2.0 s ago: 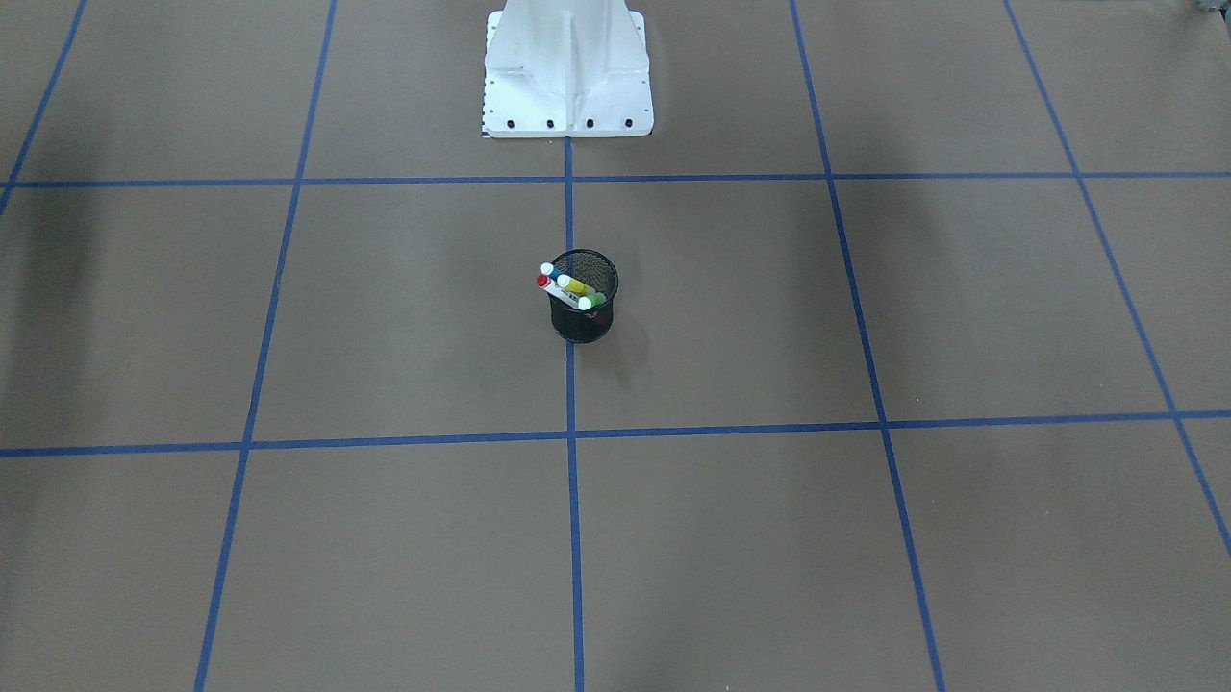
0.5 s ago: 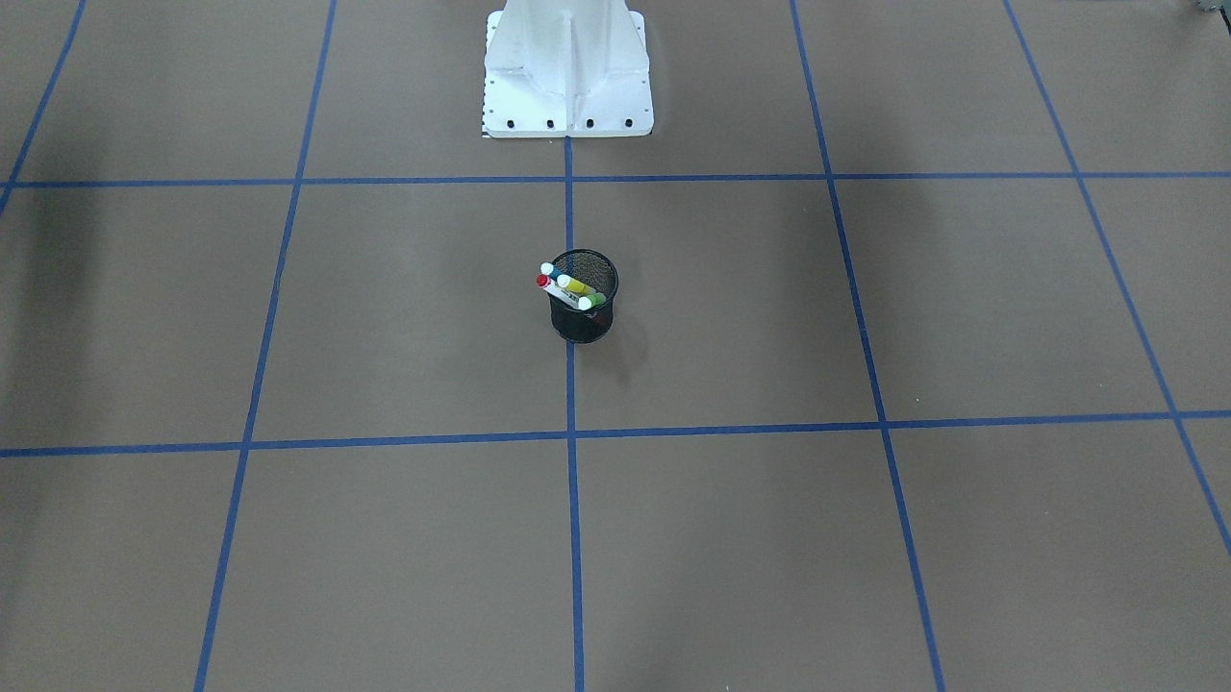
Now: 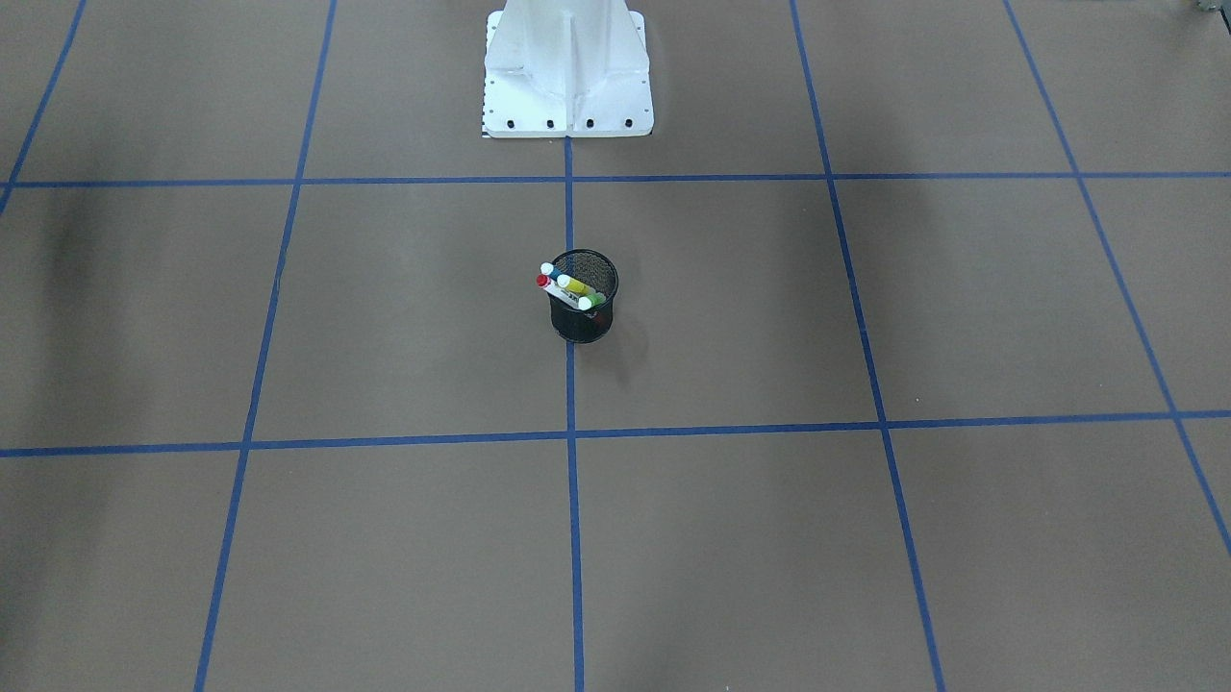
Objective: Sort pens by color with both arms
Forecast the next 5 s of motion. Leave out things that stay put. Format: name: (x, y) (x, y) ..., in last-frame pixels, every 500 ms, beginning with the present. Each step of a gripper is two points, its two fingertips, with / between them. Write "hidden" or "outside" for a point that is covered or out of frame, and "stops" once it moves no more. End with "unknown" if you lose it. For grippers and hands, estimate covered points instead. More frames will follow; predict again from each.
robot's right gripper: outside (86, 290)/(12, 300) (262, 259)/(194, 266) (431, 225)/(361, 220) (525, 215)/(455, 209) (562, 238)/(496, 232) (579, 253)/(520, 249) (571, 262)/(527, 259) (579, 277)/(537, 275) (571, 272)/(532, 271) (563, 276)/(530, 275)

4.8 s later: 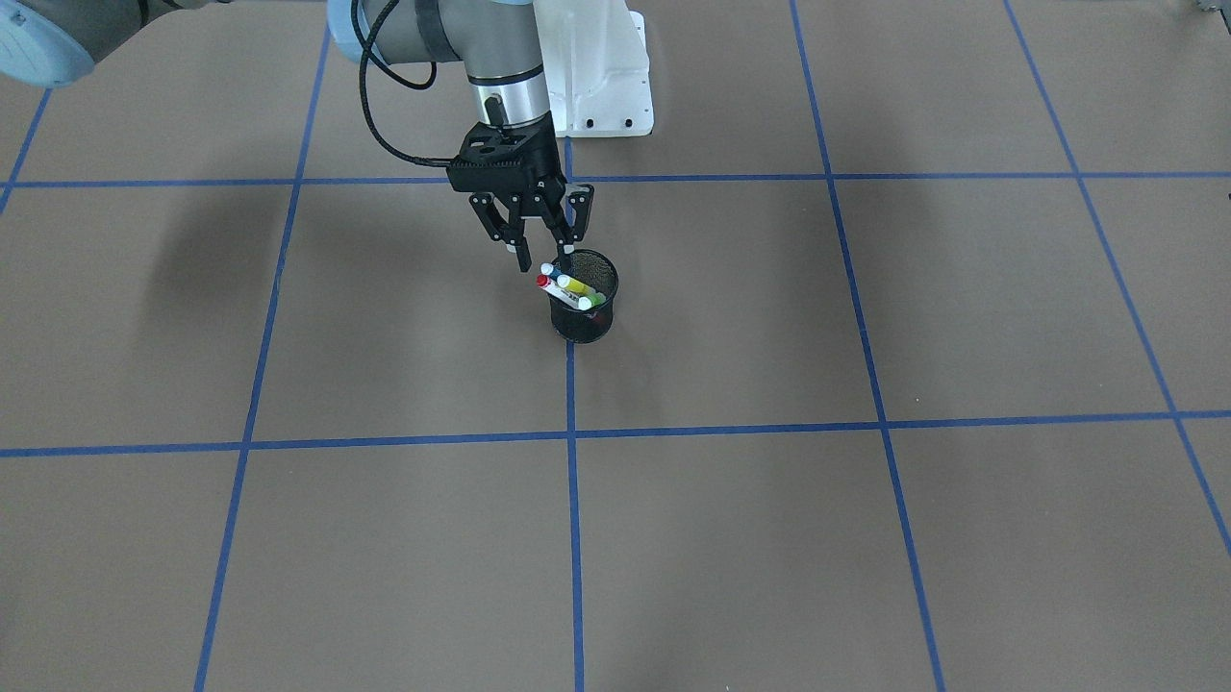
blue marker pen: (569, 292) (570, 291) (571, 291) (567, 285) (553, 266) (539, 247) (516, 270) (486, 328) (477, 380) (473, 406) (462, 414)
robot's right gripper: (566, 273)/(529, 272) (564, 276)/(531, 276) (562, 276)/(537, 276) (558, 276)/(545, 276) (559, 266)/(546, 266) (538, 232)/(524, 232) (493, 237)/(478, 237) (469, 329)/(452, 328) (477, 412)/(461, 411) (462, 449)/(446, 449) (446, 455)/(431, 455)

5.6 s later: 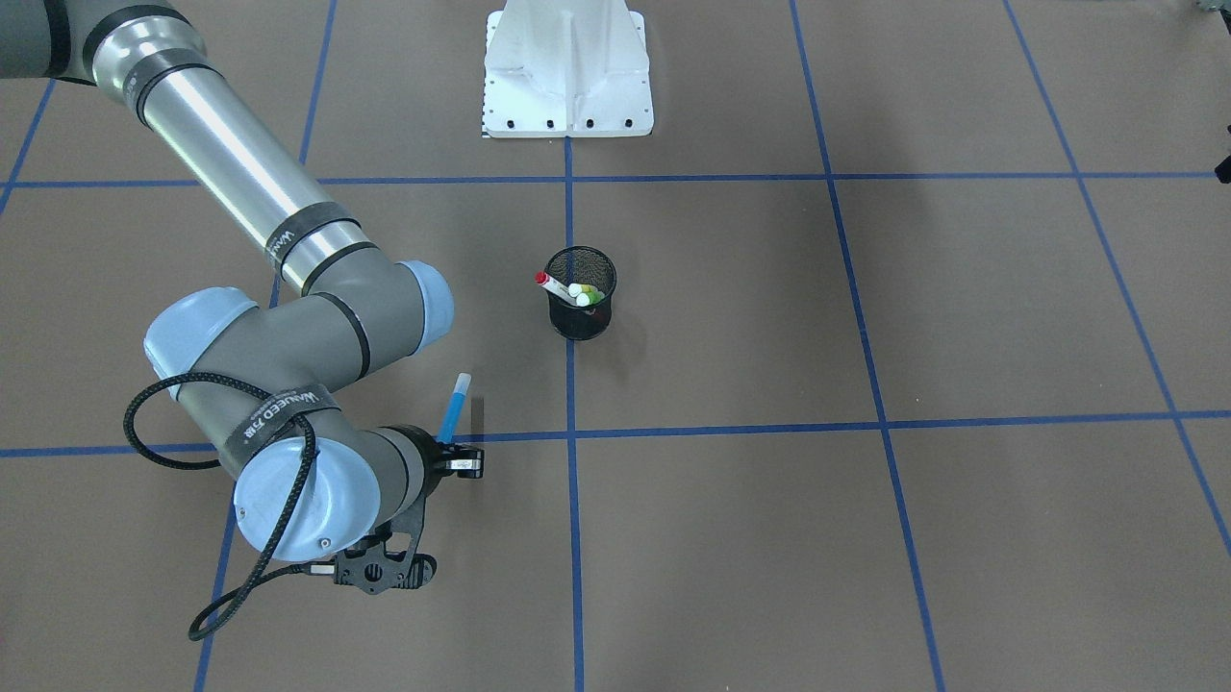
robot's left gripper: outside/(1223, 179) outside/(1223, 177) outside/(1223, 176) outside/(1224, 176) outside/(1224, 176) outside/(1223, 176) outside/(1223, 180) outside/(1225, 188) outside/(1219, 193) (1159, 226)/(1090, 222) (919, 245)/(847, 250)
robot's right gripper: (449, 452)/(435, 451) (450, 451)/(436, 450) (451, 453)/(437, 453) (449, 459)/(435, 459) (448, 470)/(433, 470) (471, 476)/(412, 474) (480, 476)/(402, 474) (443, 425)/(362, 420) (415, 373)/(335, 370) (369, 343)/(291, 340) (340, 340)/(264, 338)

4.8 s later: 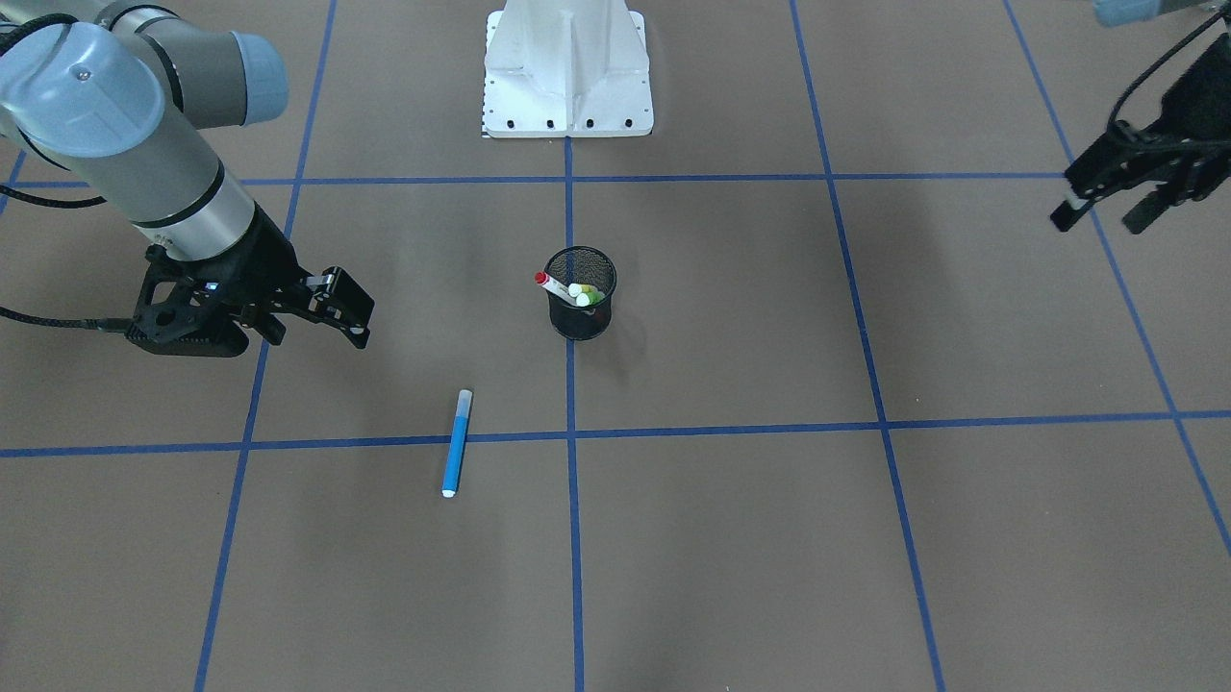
red and white marker pen: (567, 298) (567, 298) (567, 298) (567, 298) (567, 298) (567, 298) (567, 298) (567, 298) (568, 278) (569, 257) (564, 246)
green marker pen: (592, 300) (592, 300) (592, 300) (592, 300) (592, 300) (592, 300) (592, 300) (592, 300) (587, 290) (580, 280) (575, 272)
robot's left gripper: (1033, 242)/(964, 243) (814, 231)/(738, 239) (686, 258)/(610, 268) (620, 267)/(546, 274) (579, 278)/(513, 286) (578, 286)/(521, 292) (571, 285)/(524, 291) (560, 282)/(531, 286) (555, 282)/(542, 283) (559, 246)/(545, 247) (554, 212)/(538, 213)
robot's right gripper: (354, 341)/(277, 338) (308, 341)/(233, 342) (252, 336)/(175, 340) (208, 338)/(128, 343) (185, 341)/(105, 346) stops

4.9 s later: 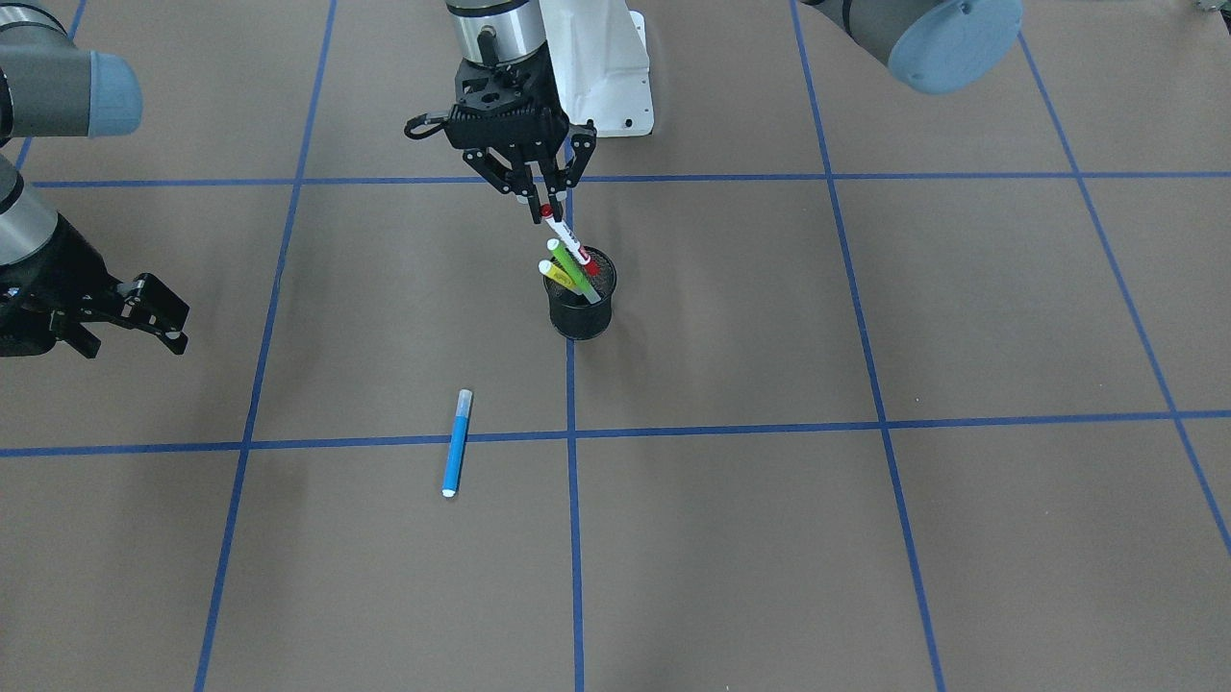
red and white marker pen: (569, 240) (543, 267) (516, 293) (509, 330) hidden hidden hidden hidden hidden hidden (530, 492)
robot's left gripper: (557, 216)/(542, 217) (540, 223)/(524, 225) (512, 269)/(495, 273) (504, 317)/(489, 324) (499, 360)/(487, 371) (523, 403)/(514, 417) (526, 372)/(520, 386) (526, 373)/(521, 388) (482, 433)/(473, 448) (548, 461)/(537, 472) (549, 459)/(536, 467)

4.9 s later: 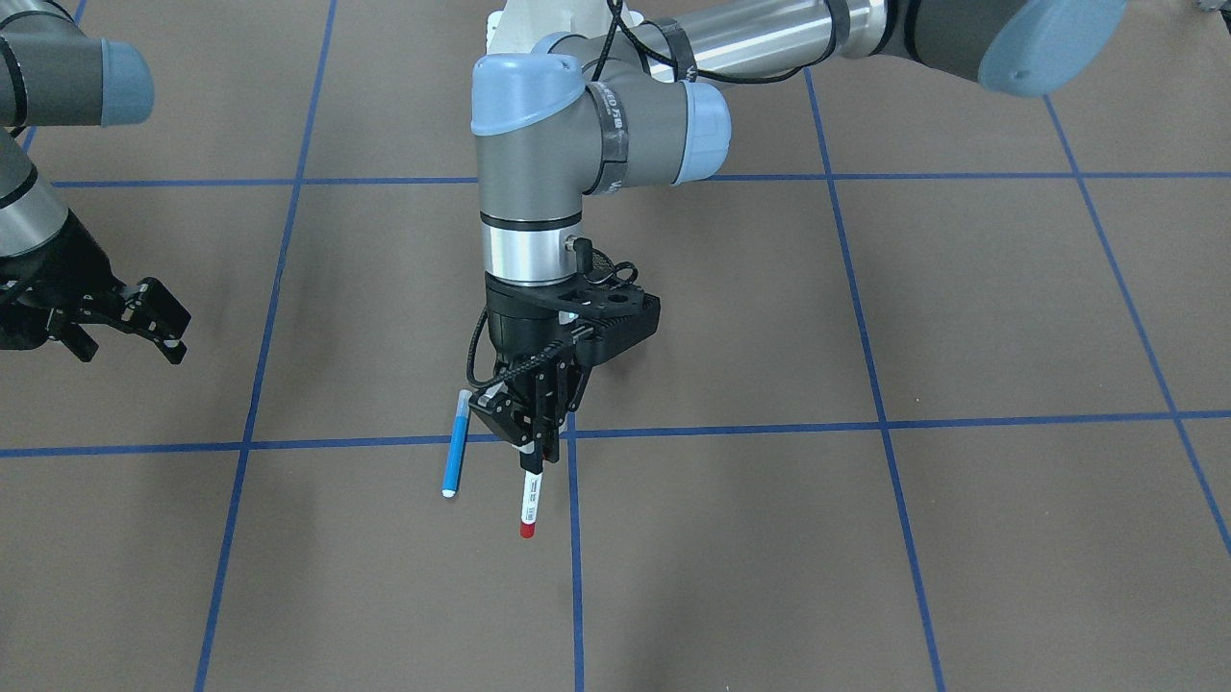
red and white marker pen: (531, 492) (528, 493) (525, 494) (525, 491) (533, 480) (541, 470) stops
robot's left gripper: (547, 459)/(535, 468) (562, 483)/(548, 490) (543, 469)/(529, 474) (535, 457)/(521, 460) (545, 445)/(504, 451) (540, 412)/(461, 416) (619, 394)/(533, 399) (842, 381)/(758, 378) (975, 362)/(892, 355) (980, 350)/(898, 343) (978, 347)/(896, 339)
robot's right gripper: (179, 358)/(96, 356) (183, 360)/(99, 358) (188, 360)/(105, 358) (189, 361)/(105, 359) (189, 361)/(106, 359) (192, 361)/(108, 360) (216, 365)/(133, 362) (316, 356)/(240, 350) (464, 294)/(397, 289) (542, 245)/(478, 249) (572, 245)/(518, 258)

